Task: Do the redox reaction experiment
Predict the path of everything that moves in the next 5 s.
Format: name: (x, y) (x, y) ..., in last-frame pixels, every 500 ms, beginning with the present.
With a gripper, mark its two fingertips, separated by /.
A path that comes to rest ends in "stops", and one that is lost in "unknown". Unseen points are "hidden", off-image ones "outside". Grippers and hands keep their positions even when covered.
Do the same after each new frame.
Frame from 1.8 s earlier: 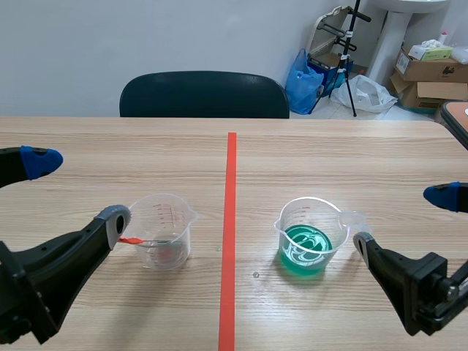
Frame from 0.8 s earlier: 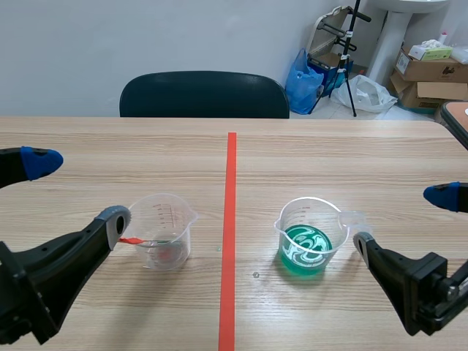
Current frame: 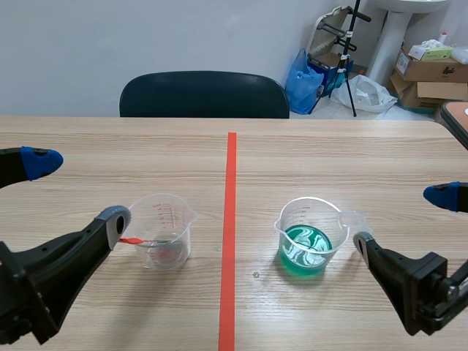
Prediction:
metal plate with red handle: (146, 242) (146, 242) (146, 242) (146, 242) (146, 242) (148, 236) (154, 217) (160, 195) (152, 163) (136, 133) (128, 127)
robot's left gripper: (63, 168)/(122, 215) (63, 168)/(123, 215) (59, 173)/(120, 219) outside/(43, 323) outside outside stops
robot's right gripper: (372, 234)/(438, 195) (336, 188)/(401, 145) (270, 194)/(320, 143) (204, 223)/(246, 158) (133, 254)/(173, 176) (128, 223)/(158, 170) (144, 195)/(145, 193) (154, 161)/(155, 160) (139, 112)/(140, 111) (116, 68)/(118, 67) (111, 54)/(112, 53)

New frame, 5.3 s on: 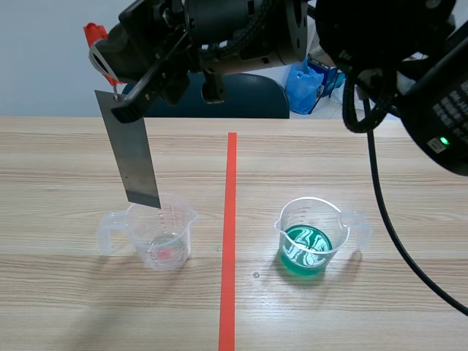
metal plate with red handle: (124, 127) (131, 125) (130, 125) (130, 126) (130, 126) (128, 123) (125, 121) (128, 118) (146, 117) (203, 117) (280, 116)
robot's right gripper: (106, 53)/(108, 52) (109, 57)/(110, 56) (109, 57)/(110, 56) (109, 57)/(110, 56) (109, 57)/(110, 56) (109, 57)/(110, 56) (106, 53)/(107, 52) (102, 47)/(103, 46) (112, 43)/(114, 42) (210, 30)/(211, 28) (297, 38)/(298, 37)

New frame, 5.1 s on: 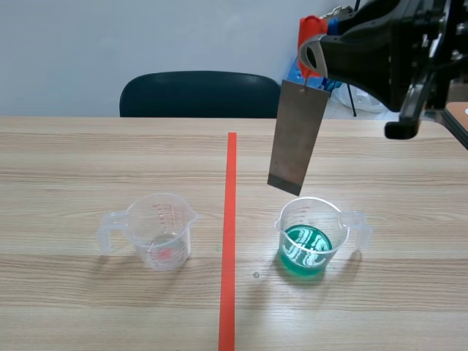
metal plate with red handle: (301, 116) (328, 133) (337, 141) stops
robot's right gripper: (312, 44)/(313, 43) (347, 61)/(348, 60) (354, 74)/(355, 73) stops

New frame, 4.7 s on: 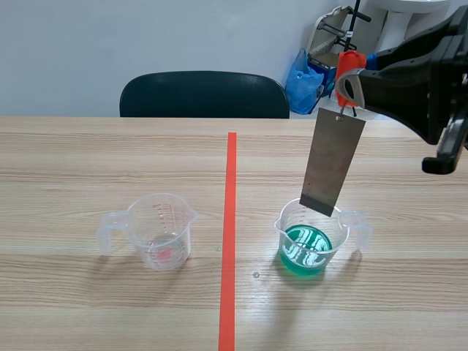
robot's left gripper: outside outside outside outside (74, 191)/(74, 191) (179, 170)/(179, 170) (253, 167)/(253, 167) (274, 179)/(274, 179) (273, 179)/(273, 179) (158, 194)/(158, 194) outside

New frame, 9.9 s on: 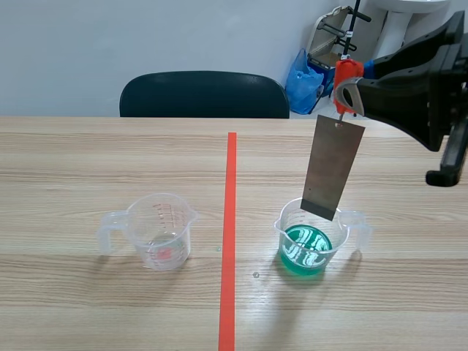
metal plate with red handle: (335, 149) (333, 147) (330, 148) (326, 165) (322, 191) (325, 210) stops
robot's right gripper: (351, 85)/(352, 84) (351, 85)/(352, 84) (349, 78)/(350, 77) (345, 97)/(346, 96) (340, 142)/(341, 141) (340, 171)/(341, 170) stops

